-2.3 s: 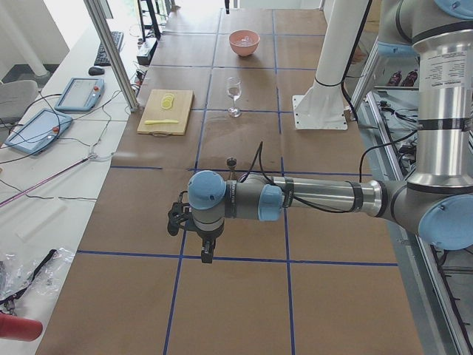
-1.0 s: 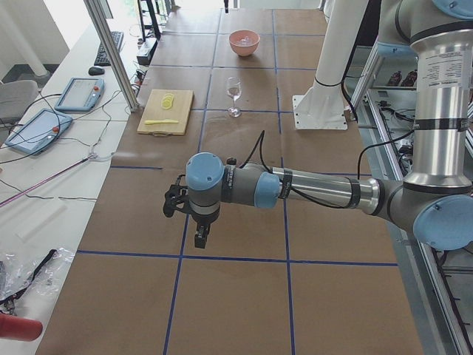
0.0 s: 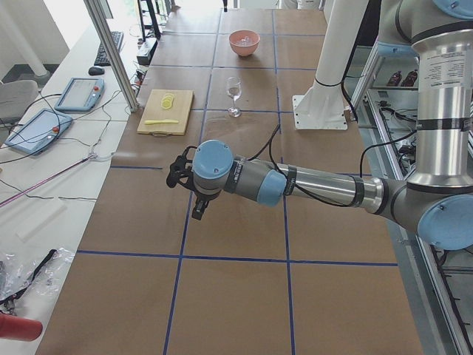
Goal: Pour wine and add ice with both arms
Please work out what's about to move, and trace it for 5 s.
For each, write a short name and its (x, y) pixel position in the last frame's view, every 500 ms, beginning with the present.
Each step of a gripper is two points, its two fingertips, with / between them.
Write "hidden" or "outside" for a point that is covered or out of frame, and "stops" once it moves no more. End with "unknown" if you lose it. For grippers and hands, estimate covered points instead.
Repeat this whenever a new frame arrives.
robot's left gripper: (199, 211)/(210, 187) (190, 195)/(202, 172) (194, 175)/(203, 154) (212, 172)/(218, 153) (233, 171)/(239, 153) (246, 172)/(252, 155) (250, 178)/(254, 161) (247, 177)/(250, 160) (244, 176)/(248, 160) (241, 178)/(244, 163) (235, 182)/(238, 166)

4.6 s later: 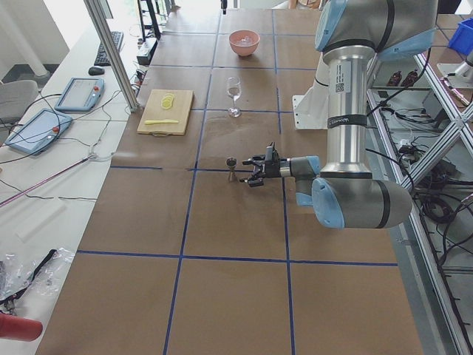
steel jigger: (232, 169) (232, 169) (232, 169) (232, 169) (232, 167) (231, 164) (230, 155) (226, 131) (222, 106) (222, 92) (225, 86)
robot's left gripper: (239, 180)/(242, 164) (234, 181)/(237, 166) (230, 180)/(233, 165) (228, 180)/(230, 166) (228, 179)/(229, 167) (227, 173)/(228, 166) (225, 165)/(226, 161) (219, 148)/(220, 145) (217, 112)/(218, 109) (219, 87)/(221, 85) (222, 83)/(224, 82)

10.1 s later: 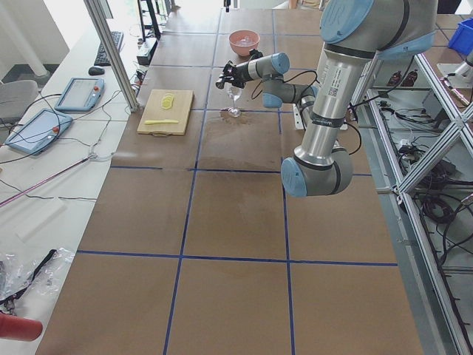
steel jigger: (224, 75) (223, 75) (220, 89) (218, 107) (219, 136) (220, 164) (223, 177) (228, 177) (234, 177) (241, 177) (243, 177)
robot's left gripper: (220, 78)/(223, 81) (219, 76)/(222, 80) (213, 87)/(216, 89) (214, 110)/(217, 111) (219, 147)/(221, 146) (216, 177)/(219, 175) (222, 183)/(223, 179) (223, 183)/(224, 179) (233, 182)/(235, 178) (239, 182)/(241, 178) (240, 181)/(242, 177)

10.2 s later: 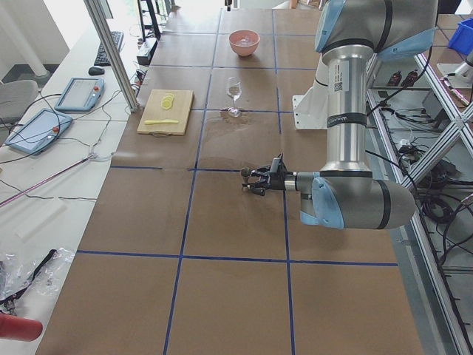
robot's left gripper: (242, 184)/(246, 175) (244, 183)/(248, 174) (247, 187)/(252, 178) (251, 196)/(258, 186) (241, 210)/(252, 196) (214, 224)/(226, 210) (188, 226)/(200, 210) (186, 219)/(196, 199) (186, 217)/(196, 196) stops
robot's right gripper: (229, 13)/(227, 8) (229, 13)/(227, 8) (229, 13)/(227, 8) (229, 13)/(227, 8) (229, 13)/(227, 8) (227, 10)/(225, 5) (231, 14)/(230, 9) (241, 32)/(241, 27) (246, 43)/(246, 37) (246, 44)/(246, 39) (245, 44)/(246, 41)

